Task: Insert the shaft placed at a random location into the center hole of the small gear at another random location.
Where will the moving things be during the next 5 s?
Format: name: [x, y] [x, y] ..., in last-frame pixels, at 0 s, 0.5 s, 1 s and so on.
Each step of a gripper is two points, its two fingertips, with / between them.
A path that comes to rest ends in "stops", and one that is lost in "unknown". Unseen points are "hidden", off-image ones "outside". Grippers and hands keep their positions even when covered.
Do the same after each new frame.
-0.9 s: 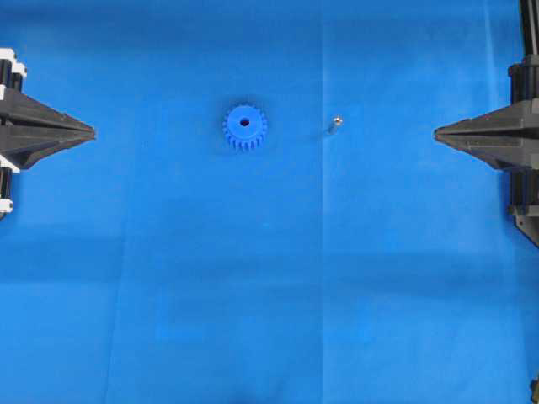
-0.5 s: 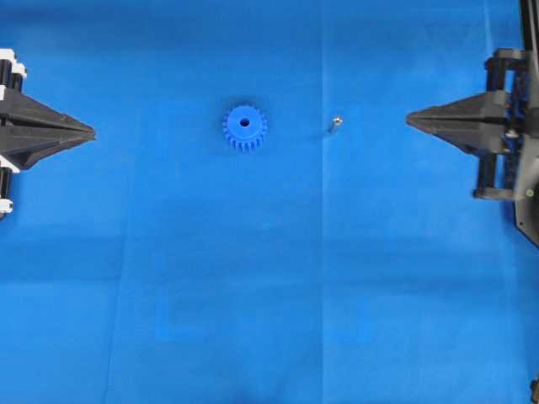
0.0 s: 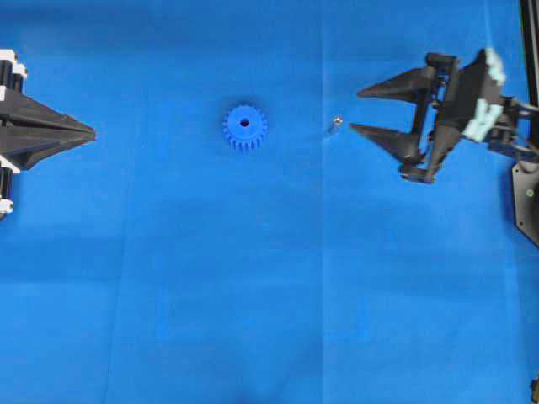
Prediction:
small metal shaft: [335, 125] [335, 125] [335, 125] [335, 125] [326, 117] [316, 109] [255, 106] [242, 110] [243, 115] [244, 118] [245, 120]
robot's right gripper: [351, 125]/[362, 88] [330, 132]/[344, 99] [329, 130]/[339, 106] [333, 121]/[334, 117] [338, 113]/[339, 109] [323, 108]/[325, 104] [245, 101]/[246, 97] [233, 104]/[235, 100] [235, 111]/[237, 107] [236, 116]/[238, 111] [238, 119]/[240, 115]

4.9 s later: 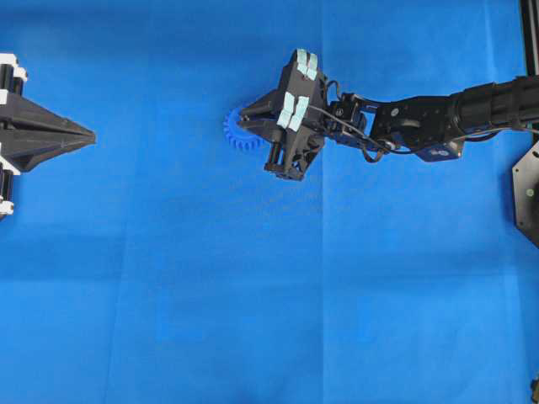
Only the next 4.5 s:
robot's right gripper: [237, 118]/[239, 114] [238, 120]/[240, 116] [231, 140]/[247, 99] [229, 122]/[245, 77] [240, 123]/[255, 77] [271, 138]/[284, 90] [281, 139]/[294, 92] stops

